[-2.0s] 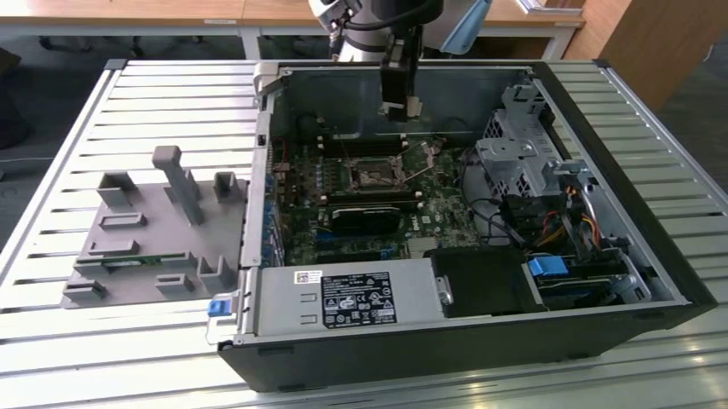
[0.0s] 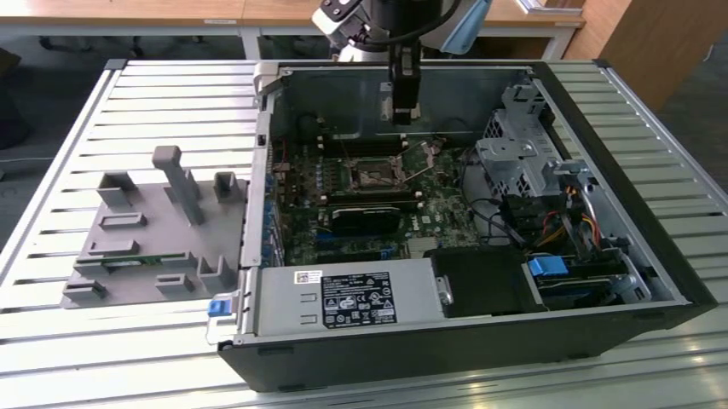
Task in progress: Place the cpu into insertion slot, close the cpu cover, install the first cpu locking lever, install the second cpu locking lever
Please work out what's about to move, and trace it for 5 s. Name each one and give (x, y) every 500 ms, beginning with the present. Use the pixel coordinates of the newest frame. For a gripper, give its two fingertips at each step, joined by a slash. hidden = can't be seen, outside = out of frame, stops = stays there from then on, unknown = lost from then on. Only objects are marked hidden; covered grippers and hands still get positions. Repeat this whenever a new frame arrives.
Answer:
square CPU chip: (402, 110) (402, 111) (402, 112) (402, 112) (402, 113) (401, 116) (400, 119) (398, 121) (397, 124) (396, 127) (395, 130)
gripper: (399, 135)/(398, 112) (399, 136)/(398, 113) (399, 137)/(397, 114) (399, 137)/(397, 114) (399, 137)/(397, 115) (400, 138)/(395, 116) (399, 142)/(393, 119) (398, 146)/(392, 124) (397, 148)/(392, 126) stops

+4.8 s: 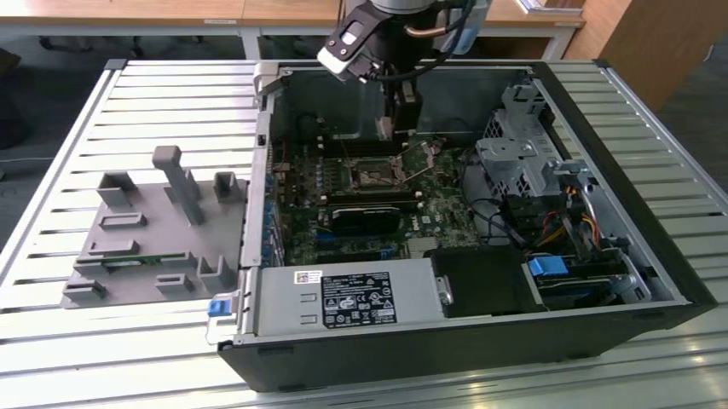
square CPU chip: (396, 128) (394, 132) (393, 135) (391, 139) (391, 140) (391, 142) (390, 144) (389, 146) (388, 148) stops
gripper: (397, 151)/(391, 129) (396, 155)/(390, 133) (394, 158)/(389, 136) (393, 161)/(387, 139) (392, 162)/(386, 140) (392, 164)/(386, 142) (392, 166)/(386, 144) (390, 169)/(385, 147) (388, 171)/(383, 150) stops

